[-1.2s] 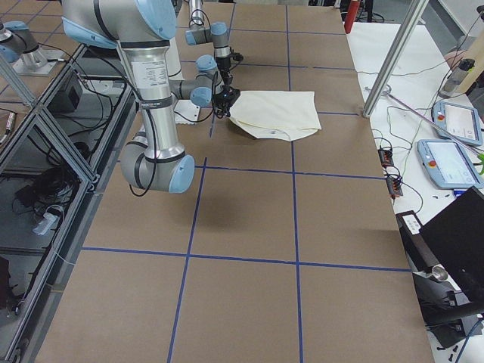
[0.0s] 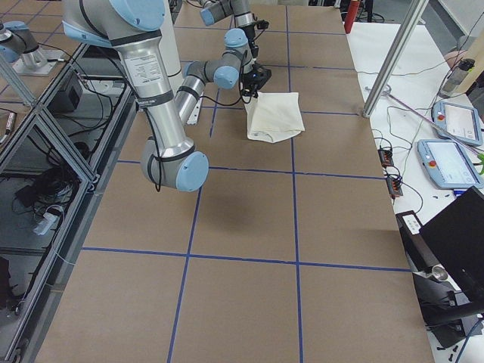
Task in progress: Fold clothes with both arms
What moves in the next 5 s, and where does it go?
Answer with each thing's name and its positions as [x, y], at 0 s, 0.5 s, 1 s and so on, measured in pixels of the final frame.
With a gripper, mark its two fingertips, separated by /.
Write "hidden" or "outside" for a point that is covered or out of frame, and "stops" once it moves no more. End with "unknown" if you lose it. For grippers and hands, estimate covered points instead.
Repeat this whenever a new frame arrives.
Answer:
robot's left gripper: [255, 67]/[255, 67] [278, 78]/[279, 78] [294, 82]/[295, 82] [297, 75]/[300, 76] [281, 86]/[281, 86] [274, 93]/[274, 93] [259, 94]/[259, 94] [245, 92]/[245, 92] [259, 89]/[259, 89] [269, 99]/[269, 99] [272, 98]/[272, 98]
robot's right gripper: [256, 97]/[256, 98] [281, 110]/[280, 110] [289, 120]/[289, 120] [292, 125]/[292, 126] [293, 125]/[293, 126] [294, 125]/[294, 125] [294, 124]/[294, 124] [295, 124]/[295, 124] [297, 121]/[296, 122] [305, 109]/[298, 119] [301, 101]/[292, 115]

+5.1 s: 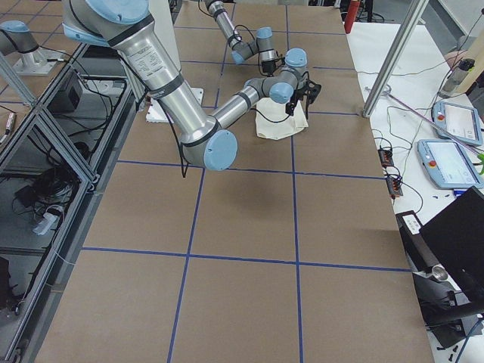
robot's left gripper: [273, 96]/[273, 96] [275, 83]/[275, 83] [282, 58]/[282, 59] [289, 18]/[289, 18] outside outside outside stops
robot's right gripper: [300, 101]/[292, 115] [297, 103]/[288, 118] [295, 117]/[286, 133] [302, 158]/[299, 178] [289, 198]/[290, 221] [269, 203]/[269, 227] [267, 203]/[267, 227] [266, 203]/[266, 227] [267, 202]/[267, 227] [265, 206]/[265, 231] [265, 207]/[265, 231]

